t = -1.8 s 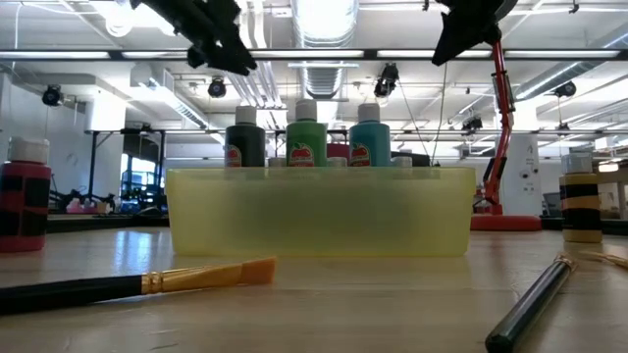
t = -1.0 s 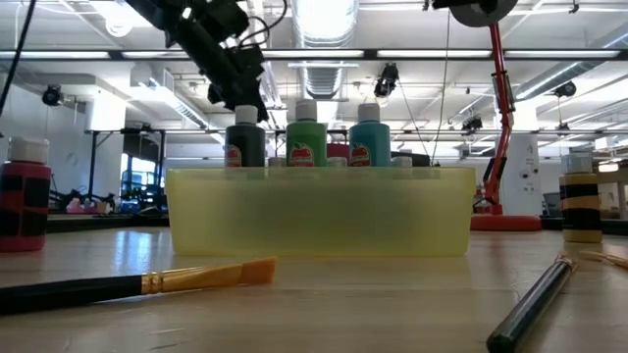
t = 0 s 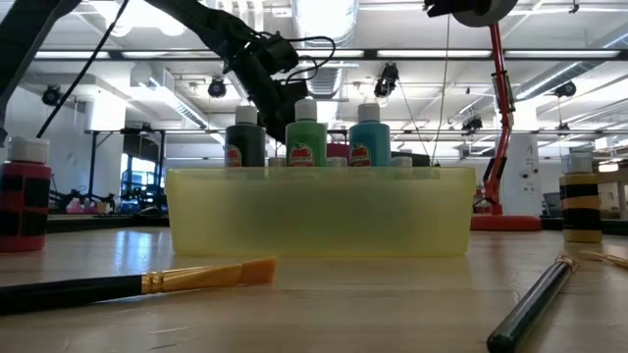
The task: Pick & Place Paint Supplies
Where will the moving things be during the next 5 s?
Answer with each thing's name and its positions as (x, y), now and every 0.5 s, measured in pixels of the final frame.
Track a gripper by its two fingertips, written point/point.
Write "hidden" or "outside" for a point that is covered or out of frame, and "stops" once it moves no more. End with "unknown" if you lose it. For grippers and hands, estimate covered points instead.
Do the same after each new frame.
robot's left gripper: (294, 148)/(301, 148) (291, 162)/(299, 162) (292, 151)/(303, 146) (288, 170)/(305, 163) (289, 171)/(306, 165) (290, 184)/(307, 179) (291, 188)/(307, 184) (294, 189)/(308, 185) (297, 188)/(304, 186) (293, 186)/(299, 184) (293, 133)/(299, 130)
robot's right gripper: (425, 6)/(427, 16) outside/(453, 9) outside/(459, 4) outside/(455, 10) outside/(452, 15) outside/(452, 16) outside/(452, 16) outside/(452, 17) stops

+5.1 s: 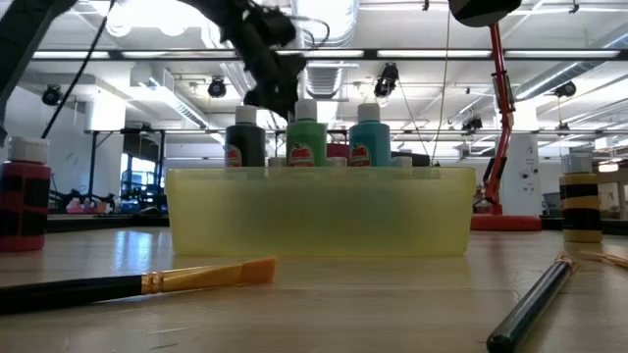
orange paint bottle with black stripes: hidden (292, 43) (283, 2) (250, 101) (229, 169) (230, 183) (230, 198) stops
robot's left gripper: (293, 119)/(298, 115) (287, 31)/(290, 23) outside (256, 75)/(253, 70) (237, 138)/(235, 137) (235, 158)/(236, 158) (237, 168)/(238, 169) (236, 165)/(238, 165) (214, 104)/(211, 101) outside (173, 17)/(166, 4)
robot's right gripper: (446, 1)/(454, 20) (446, 1)/(454, 20) (446, 1)/(454, 20) (446, 1)/(454, 20) (445, 1)/(454, 21) (445, 5)/(454, 24) (445, 6)/(454, 26) (445, 6)/(454, 25) (446, 7)/(454, 26) (442, 1)/(451, 21) outside/(443, 7)

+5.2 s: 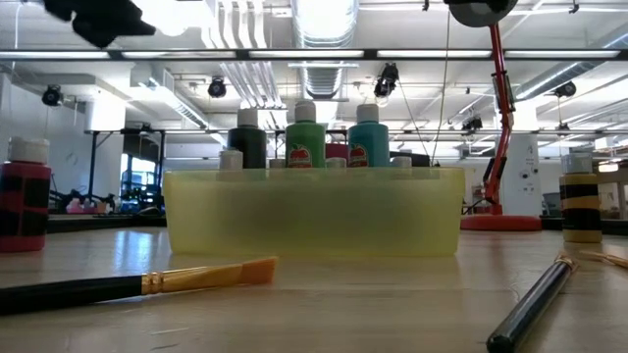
robot's left gripper: (153, 29)/(142, 14) (135, 62)/(123, 49) (134, 73)/(122, 61) (138, 83)/(133, 77) (138, 99)/(138, 96) (136, 123)/(136, 124) stops
robot's right gripper: outside/(443, 3) outside/(473, 35) (486, 22)/(485, 63) (537, 74)/(528, 104) (590, 118)/(594, 151) (625, 140)/outside outside outside outside outside outside

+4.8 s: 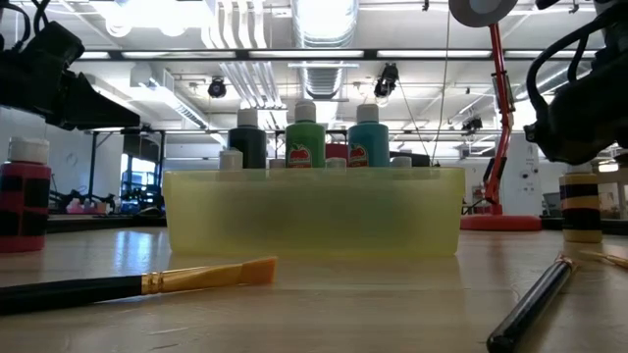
thin black paintbrush: hidden hidden (402, 14) (374, 31) (342, 52) (325, 98) (322, 126) (323, 153) hidden hidden hidden
robot's right gripper: outside (529, 92)/(529, 92) outside outside (345, 2)/(345, 2) (323, 46)/(323, 46) (317, 87)/(317, 87) (320, 115)/(320, 115) (321, 130)/(321, 130) (323, 120)/(328, 123) (338, 47)/(345, 56)

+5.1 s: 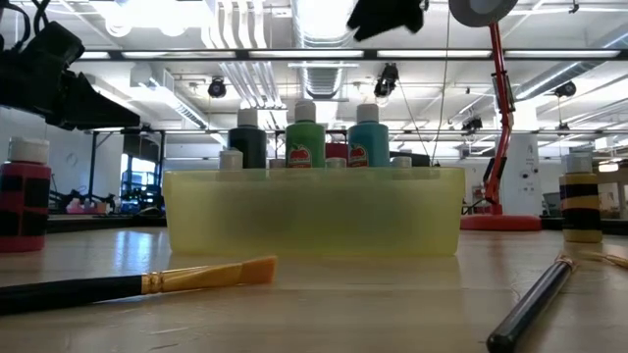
thin paintbrush with orange bristles: (616, 261) (616, 261) (616, 261) (616, 261) (616, 261) (616, 261) (616, 261) (619, 262) (589, 205) (489, 80) (417, 35)
robot's right gripper: (350, 32)/(355, 42) (435, 7)/(442, 22) (486, 26)/(515, 40) (541, 93)/(594, 91) (539, 157)/(601, 156) (567, 238)/outside (583, 264)/outside (607, 267)/(618, 267) (595, 219)/(595, 219) (476, 85)/(476, 85) (409, 31)/(409, 31)

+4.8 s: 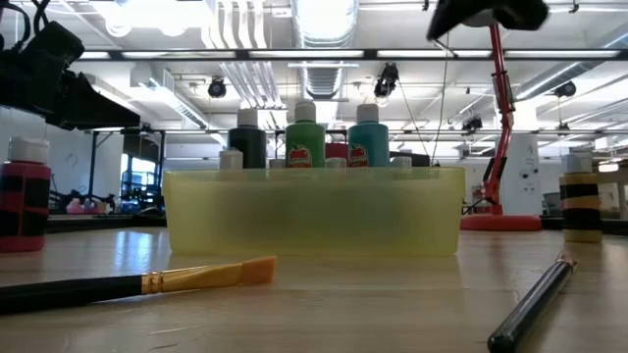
thin paintbrush with orange bristles: (443, 46) (379, 18) (345, 39) (333, 79) (333, 110) (332, 143) (331, 154) (330, 158) stops
robot's right gripper: (432, 42)/(433, 42) outside outside (331, 30)/(331, 30) (334, 64)/(334, 64) (330, 104)/(330, 104) (322, 120)/(323, 120) (323, 115)/(329, 116) (320, 80)/(333, 83) (359, 31)/(368, 35) (436, 21)/(442, 23)

